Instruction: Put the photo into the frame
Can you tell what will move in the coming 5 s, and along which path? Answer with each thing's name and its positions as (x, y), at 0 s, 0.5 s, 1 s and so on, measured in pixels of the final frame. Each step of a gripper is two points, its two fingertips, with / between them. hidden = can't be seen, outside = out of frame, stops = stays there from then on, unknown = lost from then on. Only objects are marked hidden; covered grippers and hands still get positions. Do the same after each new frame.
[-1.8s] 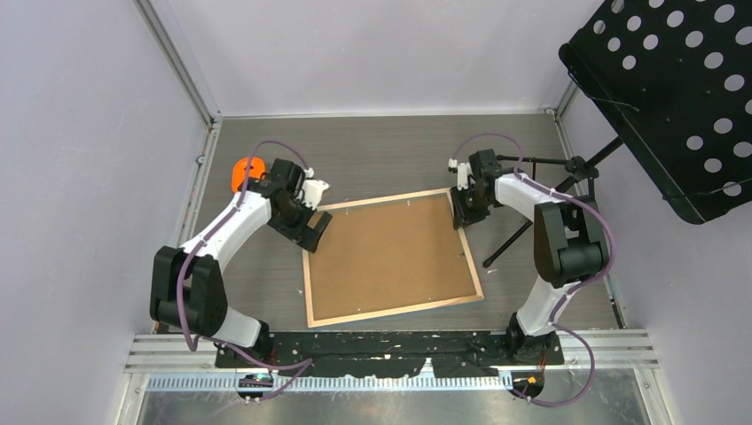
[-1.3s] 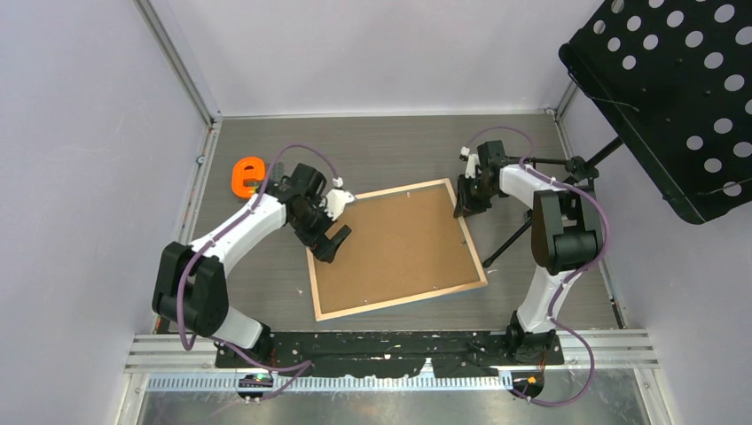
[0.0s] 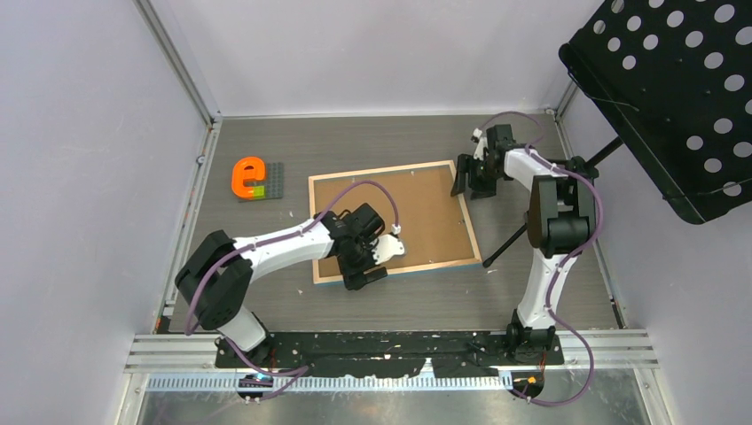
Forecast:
robot's left gripper: (353, 265)/(359, 287) (355, 270)/(359, 288) (355, 270)/(357, 280) (356, 277)/(356, 278) (356, 277)/(356, 278) (362, 275)/(362, 277) (364, 276)/(364, 277) (365, 276)/(365, 277) (365, 276)/(366, 277) (359, 249)/(367, 281) (331, 195)/(350, 228)
robot's right gripper: (453, 194)/(471, 197) (460, 200)/(479, 199) (460, 207)/(478, 206) (458, 211)/(475, 206) (463, 254)/(477, 234) (457, 276)/(466, 249) (457, 273)/(464, 245) (456, 268)/(461, 244) (455, 254)/(456, 244) (455, 252)/(457, 242) (444, 236)/(445, 225)

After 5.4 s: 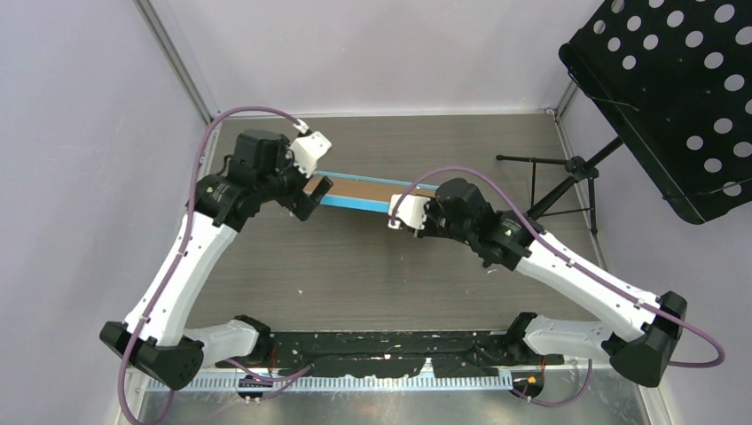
blue picture frame with flower photo: (383, 196) (380, 181) (387, 174) (398, 169) (397, 170) (392, 191) (386, 203) (383, 194) (384, 192) (385, 192) (385, 199)
robot's left gripper: (291, 172)/(320, 201) (251, 161)/(290, 182) (251, 170)/(290, 190) (256, 179)/(293, 198) (262, 185)/(297, 204) (267, 189)/(302, 207) stops
robot's right gripper: (425, 215)/(427, 205) (417, 199)/(420, 190) (418, 179)/(423, 172) (430, 165)/(436, 161) (433, 162)/(439, 160) (432, 188)/(437, 188) (434, 205)/(438, 207) (433, 199)/(436, 202) (434, 198)/(437, 201) (435, 203)/(438, 206) (436, 216)/(443, 220)

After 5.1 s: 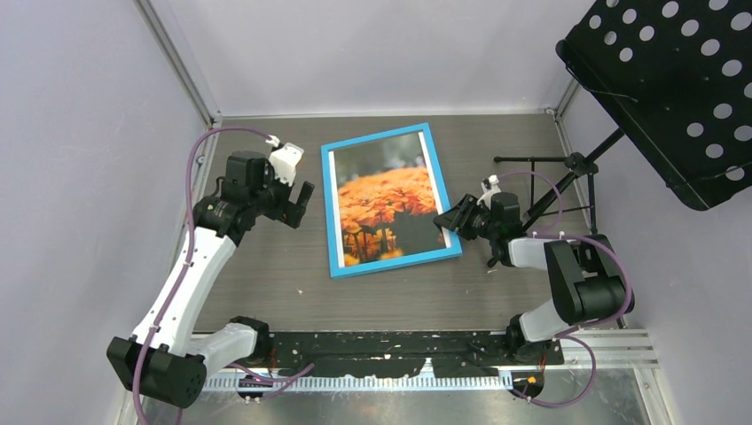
robot's left gripper: (271, 192)/(305, 209) (272, 193)/(305, 210) (272, 193)/(305, 210) (272, 193)/(305, 210) (272, 194)/(305, 211) (272, 194)/(305, 211) (268, 195)/(301, 213) (263, 208)/(296, 224) (251, 208)/(287, 219) (234, 210)/(273, 214) (230, 208)/(269, 210)
robot's right gripper: (436, 218)/(443, 222) (434, 223)/(445, 228) (428, 224)/(441, 228) (423, 224)/(438, 228) (420, 227)/(436, 230) (422, 228)/(444, 232) (432, 215)/(459, 215) (460, 194)/(491, 192) (479, 191)/(514, 186) (491, 193)/(529, 186) (492, 196)/(529, 188)

